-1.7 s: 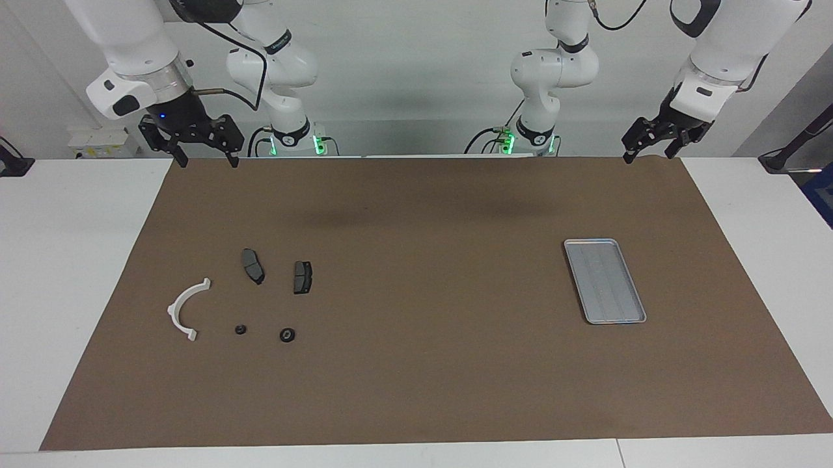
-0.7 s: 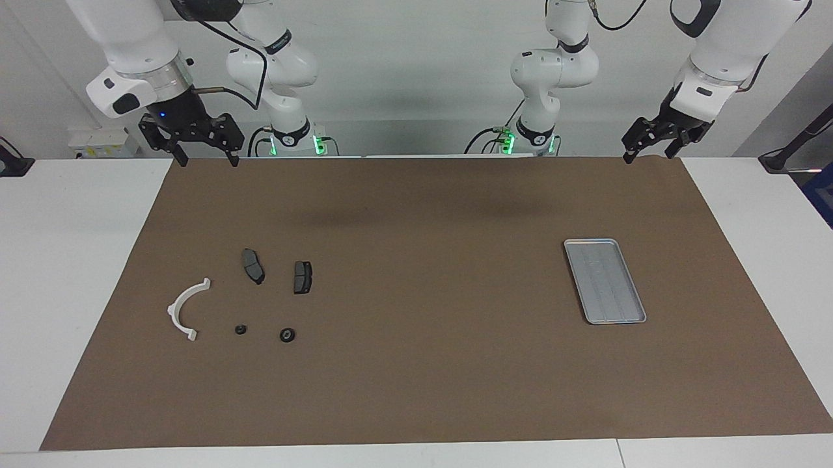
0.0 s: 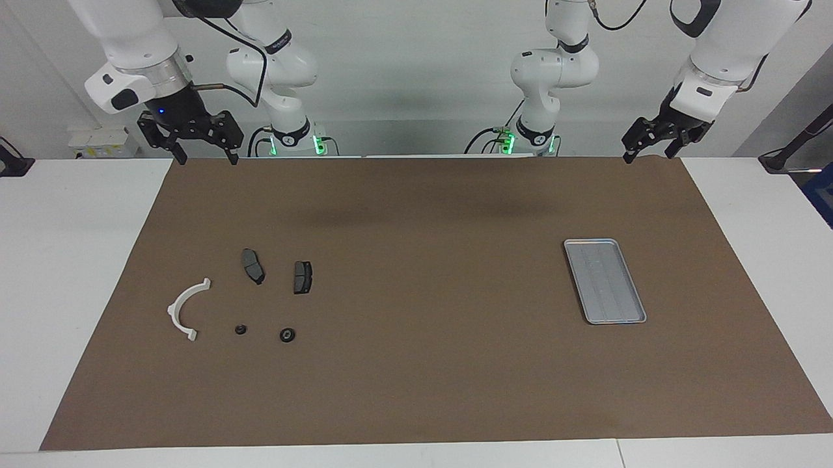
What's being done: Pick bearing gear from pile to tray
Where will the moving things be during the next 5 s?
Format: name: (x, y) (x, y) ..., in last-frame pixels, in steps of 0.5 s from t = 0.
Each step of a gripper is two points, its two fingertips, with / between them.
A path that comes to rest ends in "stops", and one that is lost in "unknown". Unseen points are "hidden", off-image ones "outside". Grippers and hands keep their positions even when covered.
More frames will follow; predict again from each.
robot's right gripper: (185, 161)/(233, 161) (187, 163)/(235, 163) (187, 164)/(235, 164) (185, 163)/(233, 163) (183, 163)/(231, 162) (187, 162)/(234, 161) (191, 160)/(238, 160) (202, 161)/(249, 160) (211, 180)/(255, 182) (227, 212)/(267, 218) (234, 241)/(273, 247)

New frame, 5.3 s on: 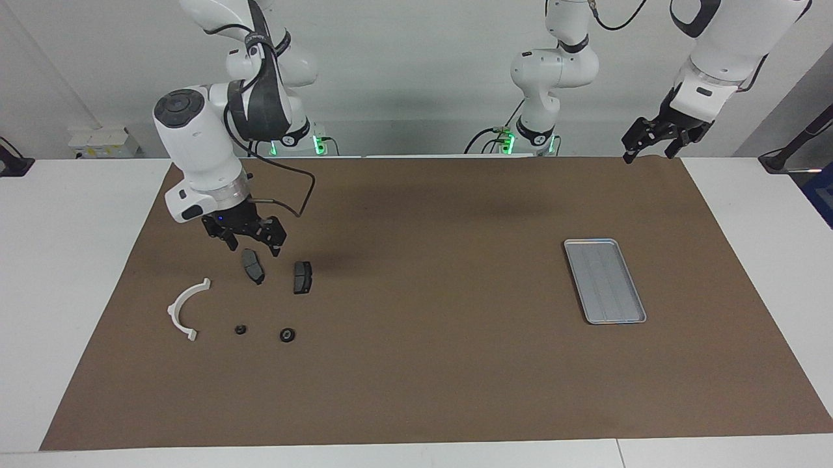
robot's right gripper: (238, 252)/(276, 257) (247, 265)/(284, 271) (255, 287)/(288, 296) (258, 302)/(291, 311) (267, 324)/(300, 333) (269, 332)/(302, 342) (267, 326)/(302, 335) (268, 328)/(300, 337) (275, 333)/(292, 338) (277, 334)/(289, 338) (276, 321)/(289, 325)

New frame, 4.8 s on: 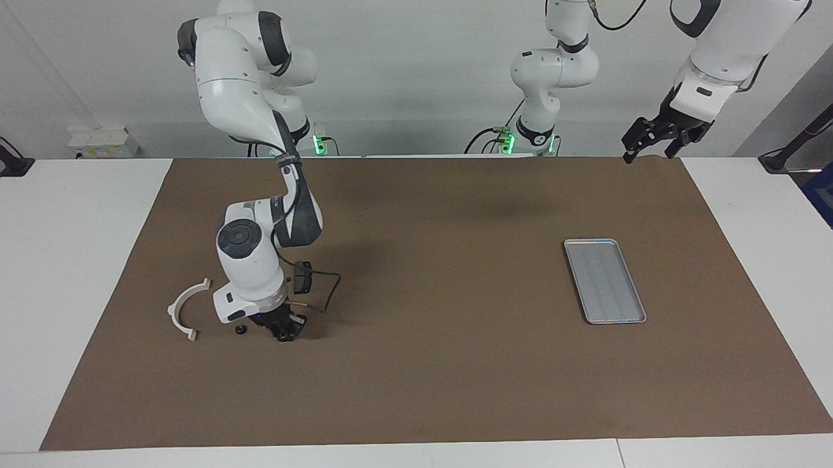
larger black bearing gear: (285, 335) (287, 304) (324, 261) (390, 231) (417, 241) (429, 250) (439, 260) (440, 273) stops
robot's right gripper: (277, 331)/(290, 334) (277, 303)/(292, 306) (316, 258)/(331, 261) (379, 229)/(394, 234) (409, 240)/(423, 245) (425, 252)/(438, 256) (435, 266)/(447, 269) (431, 275)/(443, 279) (430, 275)/(444, 279) (405, 265)/(439, 279) (341, 261)/(380, 273)

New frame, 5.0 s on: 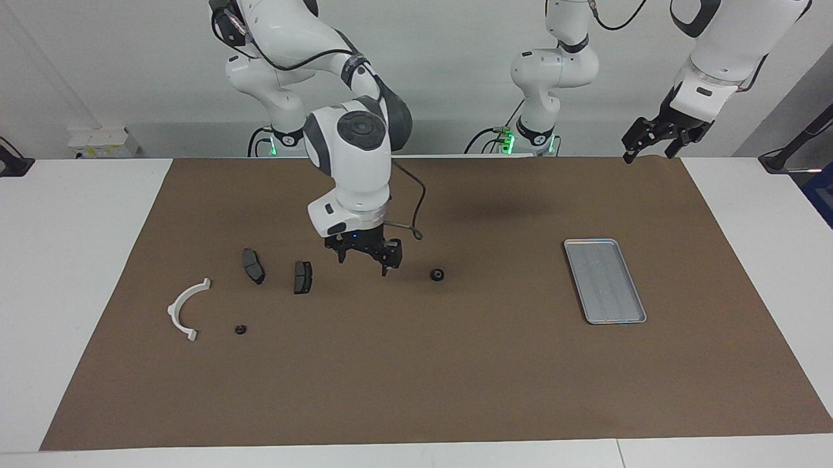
robot's right gripper: (345, 261)/(383, 273) (265, 276)/(308, 285) (225, 292)/(266, 300) (214, 306)/(253, 316) (216, 323)/(249, 332) (226, 325)/(255, 333) (229, 326)/(257, 334) (229, 327)/(257, 335) (229, 328)/(258, 336) (227, 330)/(254, 338) (231, 333)/(251, 338)

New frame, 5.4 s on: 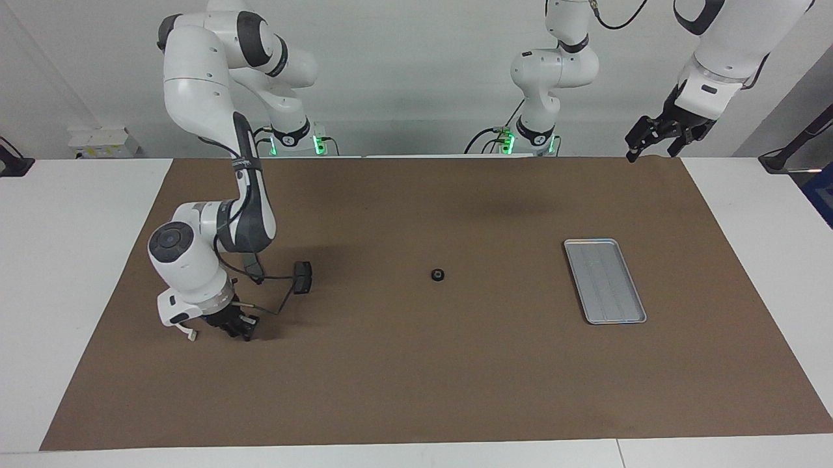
robot's left gripper: (632, 159)/(670, 153) (632, 164)/(671, 159) (629, 167)/(668, 163) (628, 166)/(667, 162) (630, 165)/(669, 160) (630, 165)/(669, 160) (631, 165)/(667, 161) (630, 171)/(665, 166) (635, 172)/(668, 167) (561, 193)/(595, 187) (489, 236)/(520, 228)

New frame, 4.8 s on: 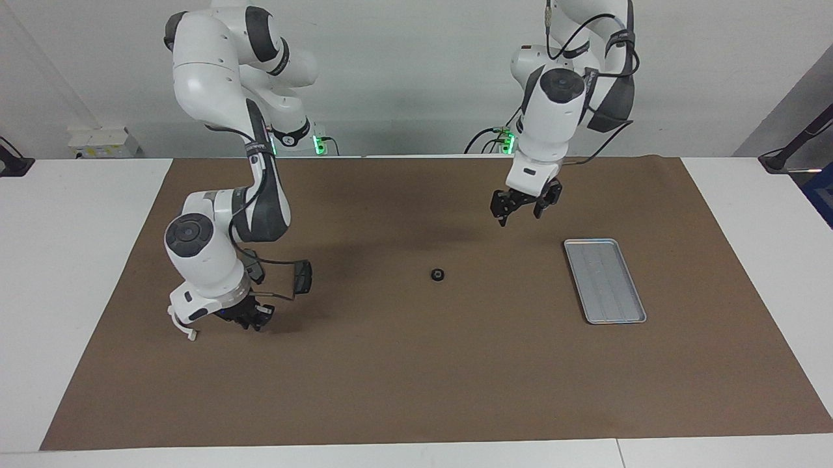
robot's left gripper: (504, 224)/(536, 217) (461, 250)/(490, 242) (432, 268)/(461, 259) (428, 273)/(458, 265) (427, 275)/(457, 267) (421, 275)/(451, 269) (421, 276)/(451, 270) (423, 277)/(452, 270) (426, 277)/(448, 273) (431, 278)/(443, 275) (457, 269)/(470, 266)

